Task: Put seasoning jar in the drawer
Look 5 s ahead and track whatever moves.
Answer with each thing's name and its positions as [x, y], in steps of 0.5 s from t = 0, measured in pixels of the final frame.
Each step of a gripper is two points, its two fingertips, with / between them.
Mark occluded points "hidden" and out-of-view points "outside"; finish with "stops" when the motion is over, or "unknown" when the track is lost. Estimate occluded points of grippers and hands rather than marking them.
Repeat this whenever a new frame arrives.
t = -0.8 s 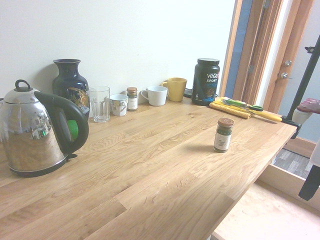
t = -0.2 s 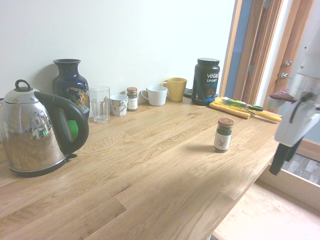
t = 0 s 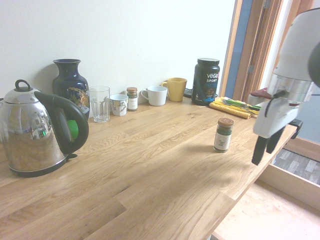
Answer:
glass seasoning jar with copper lid: [223, 136] [223, 136] [223, 136] [223, 136] [218, 134] [214, 134] stops
white gripper with black fingers: [255, 164]/[269, 152] [238, 156]/[252, 146] [230, 153]/[241, 145] [225, 153]/[234, 147] [222, 151]/[227, 148] [221, 148]/[225, 146] [225, 144]/[229, 141] [222, 142]/[230, 137] [216, 141]/[229, 134] [211, 142]/[227, 133] [208, 145]/[223, 136]

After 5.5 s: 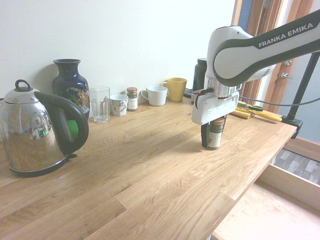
glass seasoning jar with copper lid: [214, 134] [214, 134] [212, 126] [238, 125] [283, 147] [314, 188] [309, 209] [293, 215] [279, 220] [293, 230] [303, 238]
white gripper with black fingers: [205, 148]/[219, 139] [206, 147]/[217, 140] [205, 140]/[215, 133] [229, 140]/[240, 133] [274, 162]/[283, 154] outside outside outside [271, 232]/[279, 223] [283, 236]/[292, 232] [292, 239]/[302, 239]

